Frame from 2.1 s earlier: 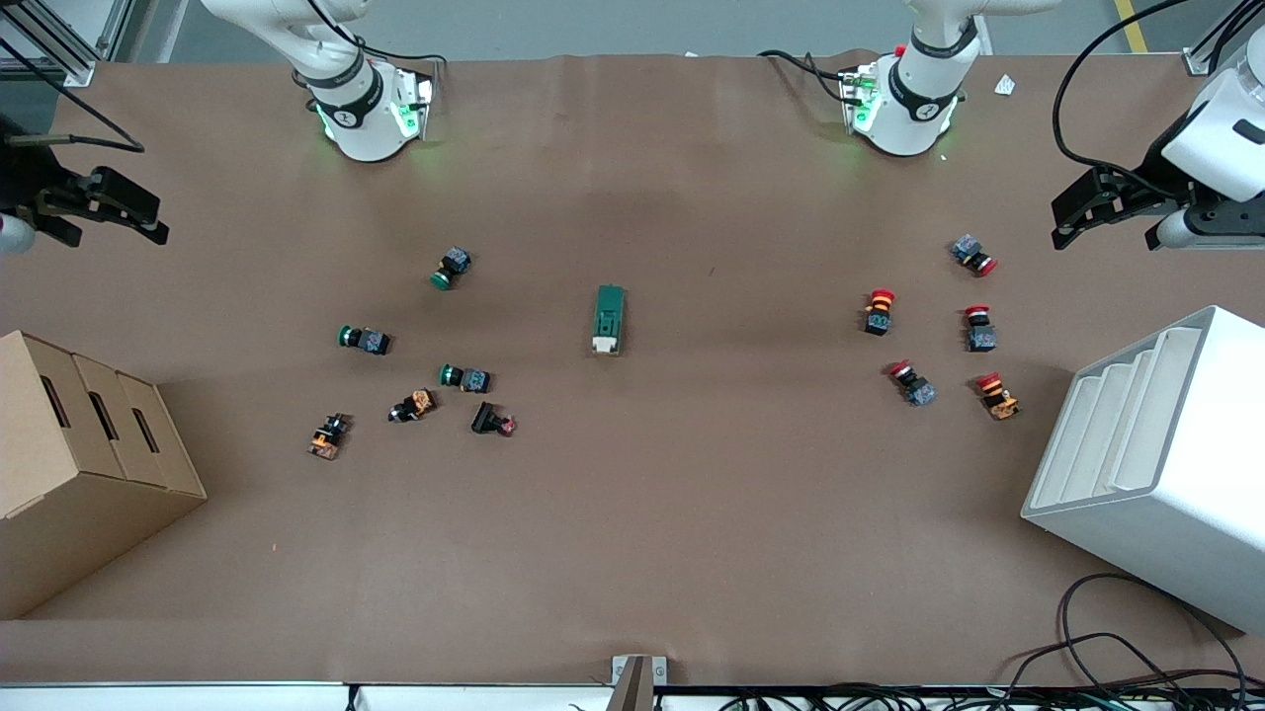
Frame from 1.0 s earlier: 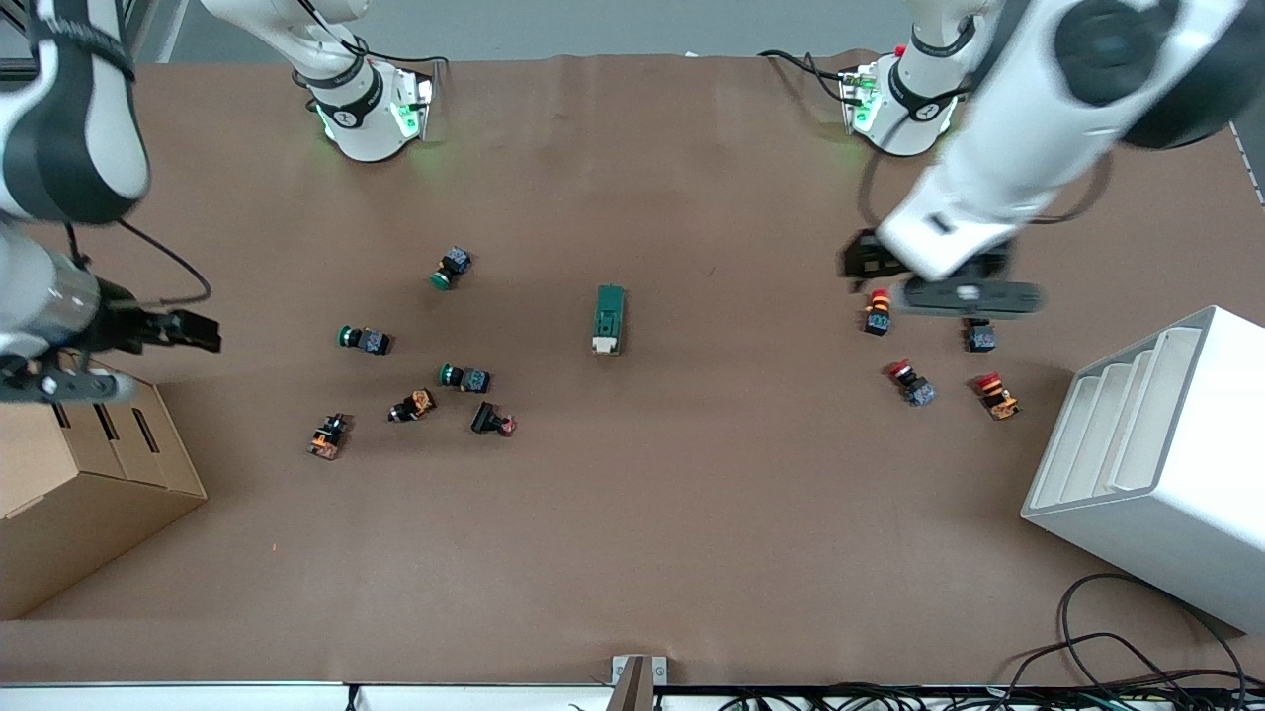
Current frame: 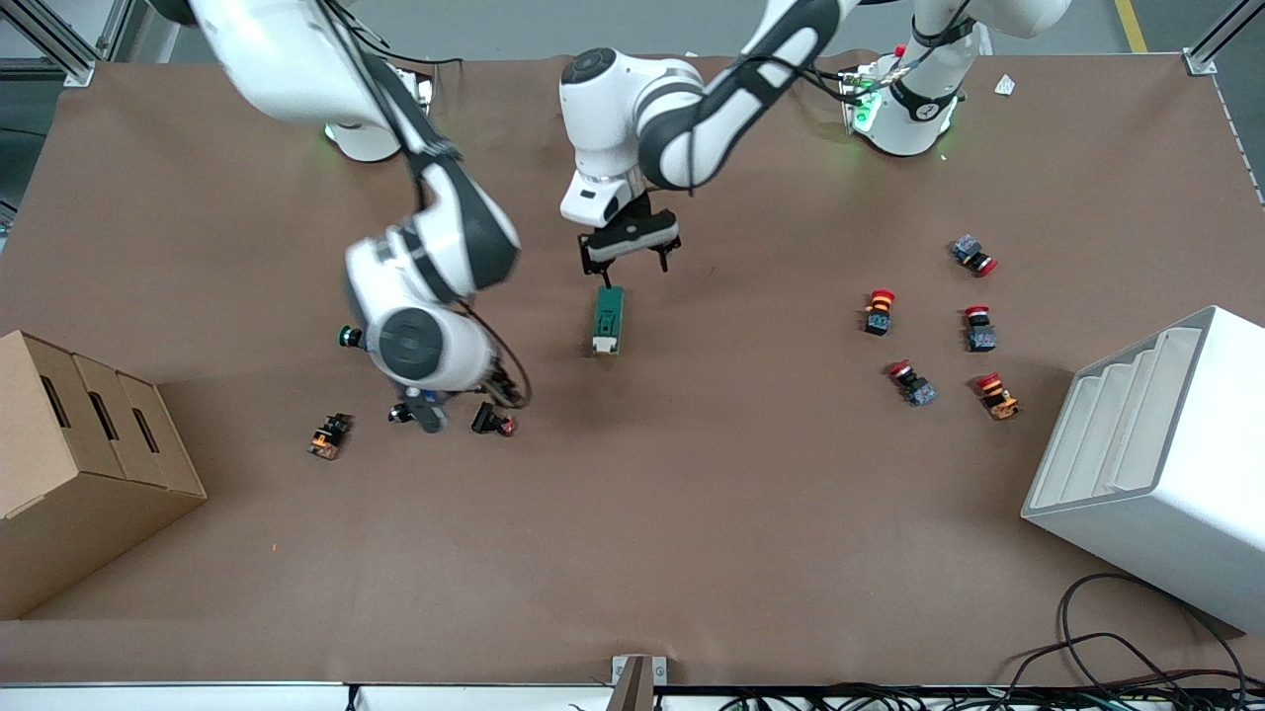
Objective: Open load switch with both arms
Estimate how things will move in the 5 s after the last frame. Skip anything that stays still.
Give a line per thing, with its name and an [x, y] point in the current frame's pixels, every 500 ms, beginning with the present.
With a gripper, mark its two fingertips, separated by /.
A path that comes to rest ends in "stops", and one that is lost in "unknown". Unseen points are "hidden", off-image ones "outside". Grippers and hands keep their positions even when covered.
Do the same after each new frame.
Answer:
robot's left gripper: [609, 285]/[661, 269] [593, 287]/[641, 279] [586, 298]/[634, 299] [590, 300]/[637, 302] [589, 297]/[636, 299] [589, 297]/[635, 299] [589, 297]/[635, 299] [589, 297]/[635, 299] [589, 297]/[635, 299] [588, 297]/[634, 300] [579, 304]/[627, 307]
robot's right gripper: [480, 338]/[511, 385] [547, 345]/[567, 394] [574, 318]/[593, 367] [574, 298]/[594, 345] [576, 310]/[595, 358] [588, 299]/[607, 345] [584, 273]/[606, 319] [585, 260]/[606, 304] [584, 261]/[606, 306] [547, 303]/[578, 349] [546, 286]/[579, 328]

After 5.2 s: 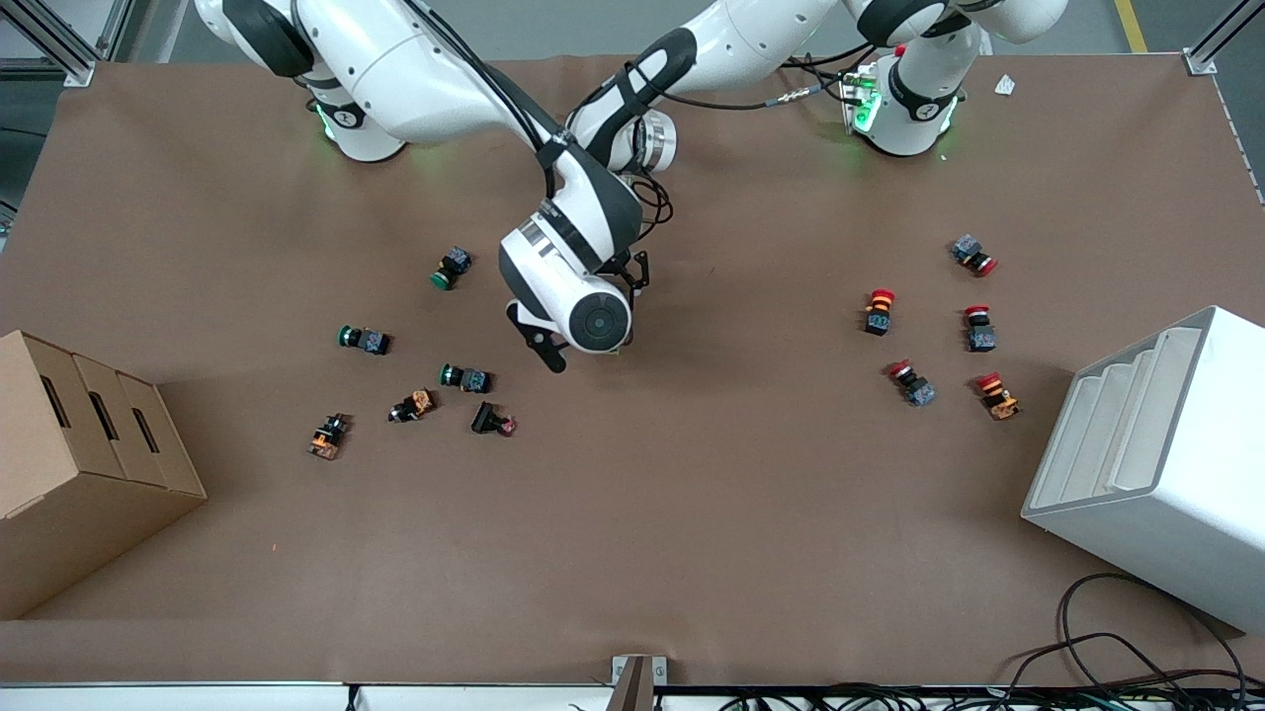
robot's left gripper: [582, 309]/[630, 311] [583, 312]/[631, 313] [583, 310]/[632, 308] [581, 305]/[636, 295] [671, 354]/[738, 334] [851, 378]/[929, 360] [1006, 325]/[1092, 320] [1017, 265]/[1104, 266] [1026, 248]/[1112, 251] [1036, 248]/[1124, 252] [1029, 255]/[1115, 261]
robot's right gripper: [558, 267]/[590, 308] [568, 260]/[599, 299] [469, 317]/[515, 351] [332, 392]/[393, 410] [215, 416]/[281, 423] [202, 417]/[268, 423] [202, 413]/[269, 419] [207, 395]/[273, 400] [127, 368]/[196, 371] [73, 306]/[150, 309] [75, 280]/[153, 282]

